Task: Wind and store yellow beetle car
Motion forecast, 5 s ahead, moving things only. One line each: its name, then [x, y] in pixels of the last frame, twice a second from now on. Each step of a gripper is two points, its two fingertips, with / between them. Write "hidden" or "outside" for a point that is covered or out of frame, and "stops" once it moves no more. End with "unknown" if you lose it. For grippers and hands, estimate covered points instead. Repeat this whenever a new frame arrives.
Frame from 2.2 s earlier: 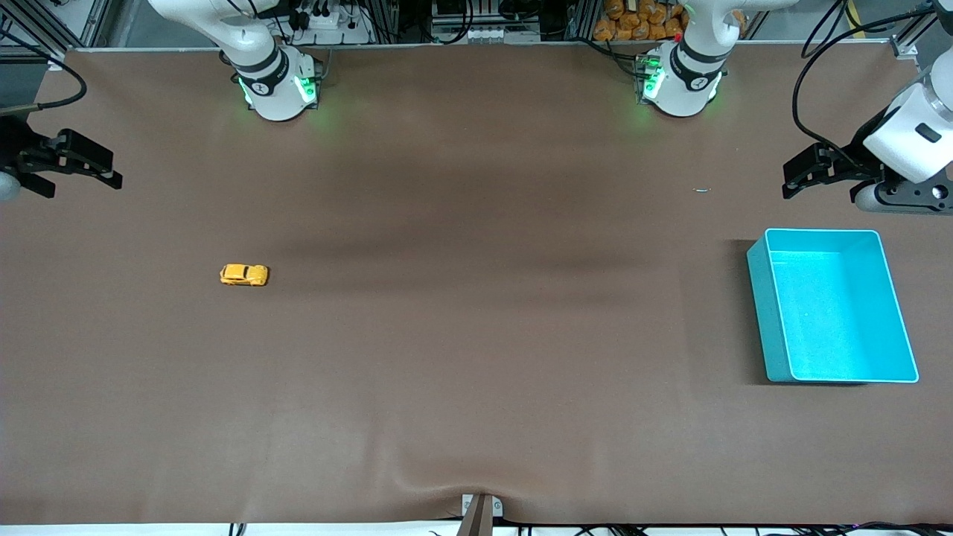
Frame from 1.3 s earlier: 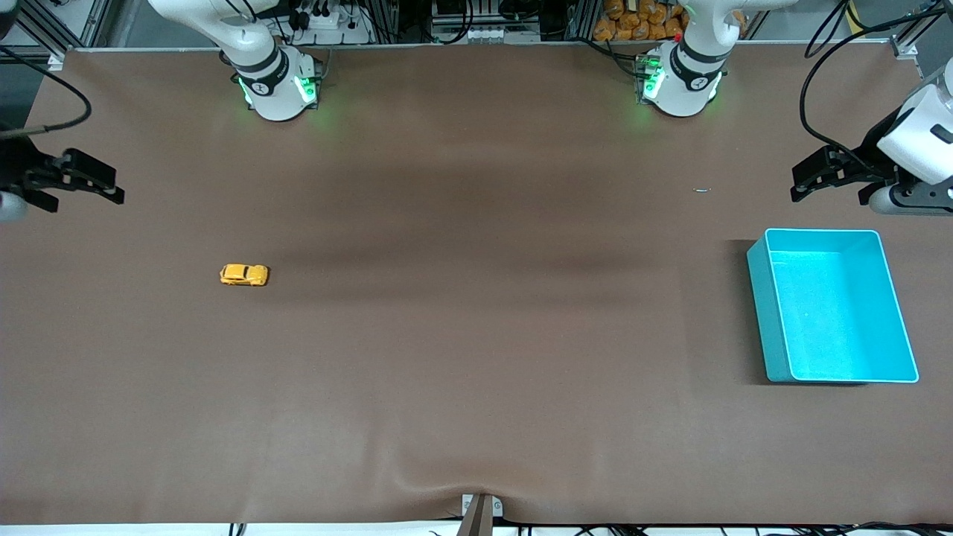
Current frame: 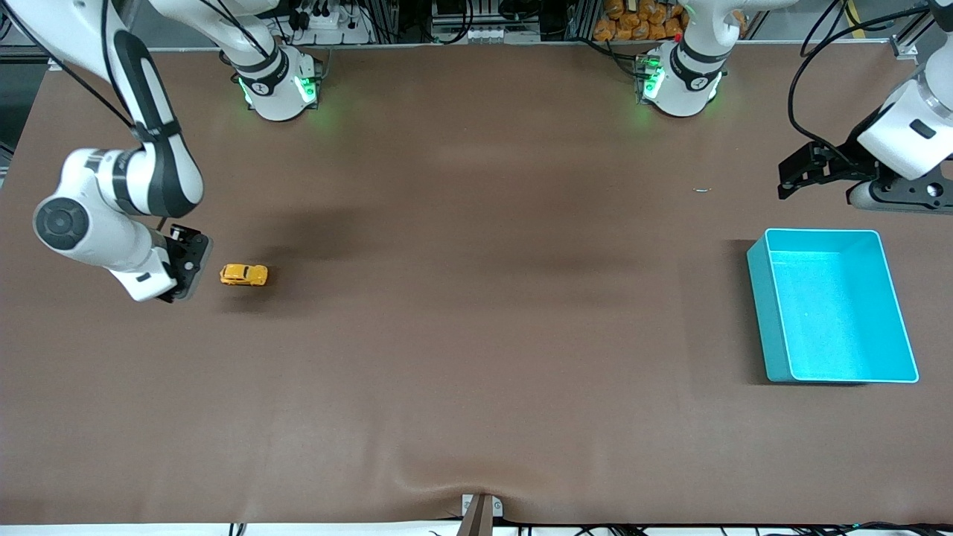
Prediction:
yellow beetle toy car: [244, 275] [244, 275] [244, 275] [244, 275] [244, 275] [243, 274] [236, 274] [225, 274] [215, 274] [203, 274] [192, 274]
robot's right gripper: [184, 288]/[201, 250] [209, 294]/[218, 259] [227, 292]/[235, 259] [234, 287]/[242, 257] [241, 282]/[244, 263] [241, 281]/[243, 265] [233, 280]/[236, 264] [222, 281]/[224, 265] [212, 281]/[215, 265] [196, 280]/[199, 264] [186, 280]/[190, 264]

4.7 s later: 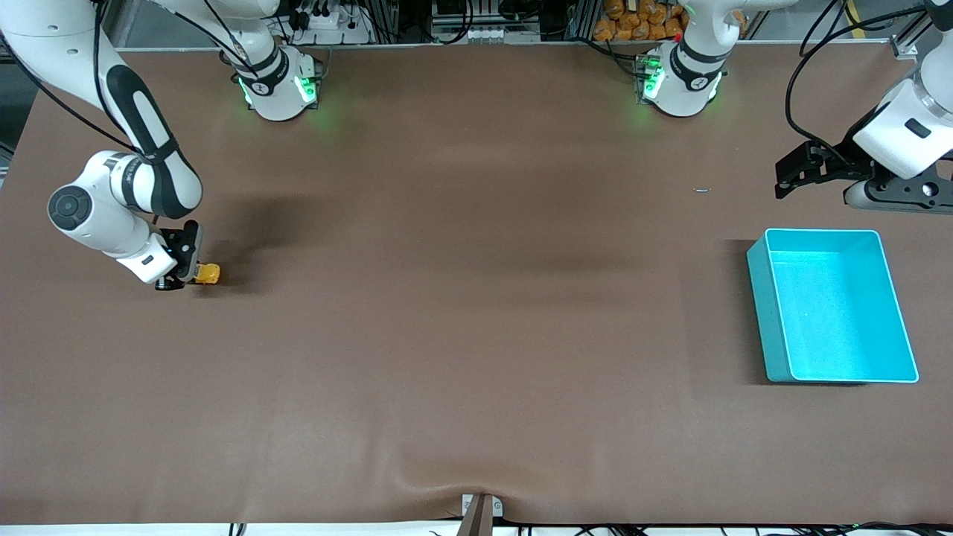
yellow beetle toy car: [197, 274] [189, 274] [198, 271] [298, 277] [470, 278] [604, 274] [663, 270] stops
robot's left gripper: [780, 194]/[842, 198] [780, 194]/[842, 198] [780, 194]/[842, 198] [780, 194]/[842, 198] [781, 194]/[843, 198] [781, 194]/[843, 198] [786, 196]/[848, 200] [801, 250]/[857, 246] [752, 264]/[802, 258] [691, 246]/[736, 234] [665, 258]/[696, 232]
robot's right gripper: [192, 280]/[195, 264] [185, 280]/[188, 264] [179, 283]/[184, 254] [149, 288]/[157, 249] [146, 287]/[154, 249] [143, 291]/[153, 253] [104, 302]/[130, 262] [109, 275]/[152, 243] [92, 246]/[144, 225] [58, 226]/[117, 216] [59, 235]/[117, 228]

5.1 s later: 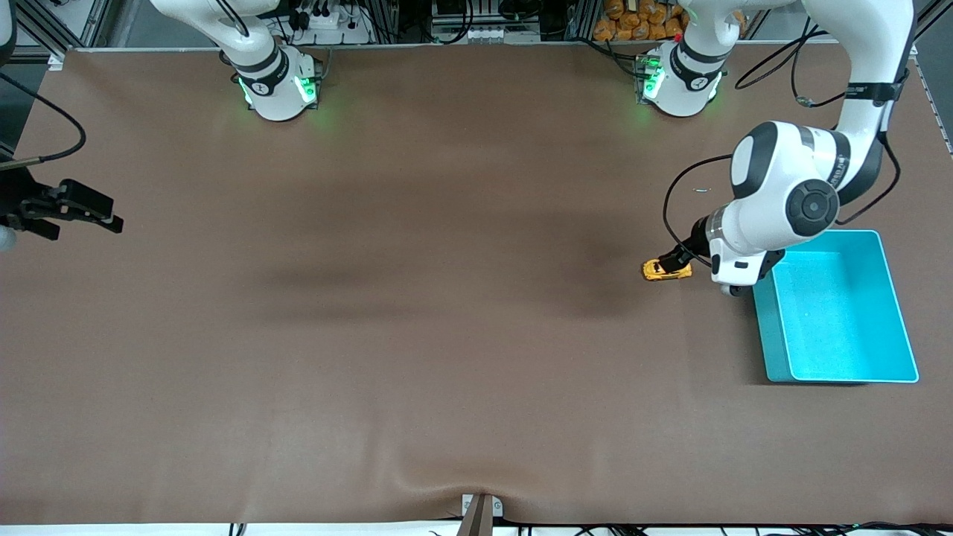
yellow beetle toy car: [667, 270] [667, 270] [667, 270] [667, 270] [667, 270] [667, 270] [667, 272] [676, 280] [715, 285] [760, 290] [802, 295]
robot's left gripper: [663, 260]/[694, 233] [665, 272]/[683, 238] [667, 278]/[672, 240] [663, 283]/[662, 245] [662, 286]/[660, 250] [670, 289]/[667, 253] [667, 281]/[665, 264] [675, 289]/[674, 271] [699, 290]/[701, 272] [760, 298]/[766, 279] [795, 300]/[808, 285]
robot's right gripper: [62, 233]/[119, 226] [73, 217]/[128, 211] [60, 205]/[118, 200] [61, 194]/[120, 189] [66, 199]/[125, 194] stops

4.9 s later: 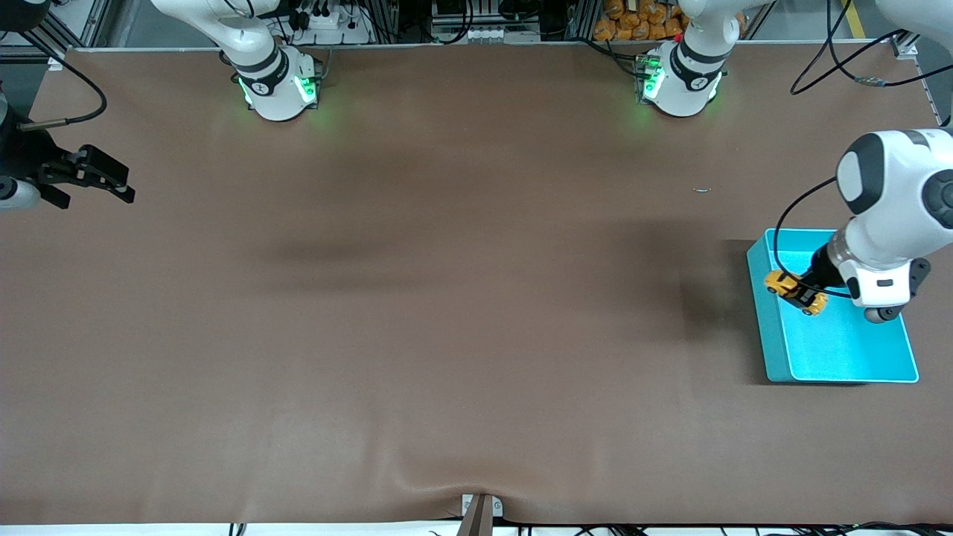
yellow beetle toy car: [797, 293] [828, 304] [842, 305] [831, 301] [832, 307] [834, 307] [832, 308] [823, 314] stops
robot's left gripper: [790, 299]/[802, 283] [820, 308]/[837, 297] [830, 305]/[852, 301] [819, 301]/[840, 298] [820, 306]/[841, 303] [825, 306]/[846, 305] [822, 308]/[844, 307] [814, 312]/[835, 312] [809, 314]/[831, 313] [803, 315]/[846, 313] [826, 322]/[875, 321]

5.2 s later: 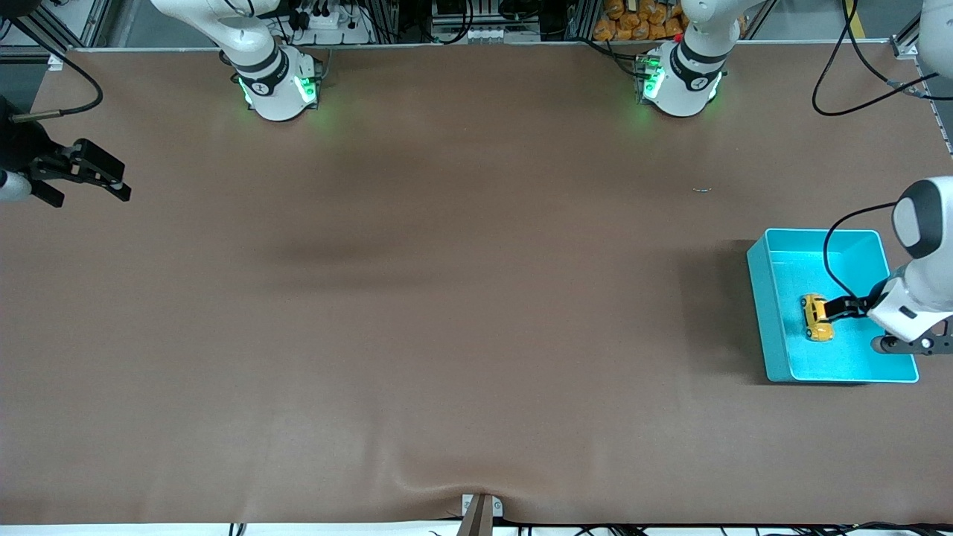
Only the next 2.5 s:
robot's left gripper: [833, 317]/[884, 316] [828, 293]/[881, 293] [793, 270]/[847, 268] [767, 213]/[825, 212] [778, 185]/[838, 184] [782, 178]/[843, 177]
robot's right gripper: [65, 201]/[126, 195] [59, 188]/[120, 186] [53, 183]/[114, 181] stops

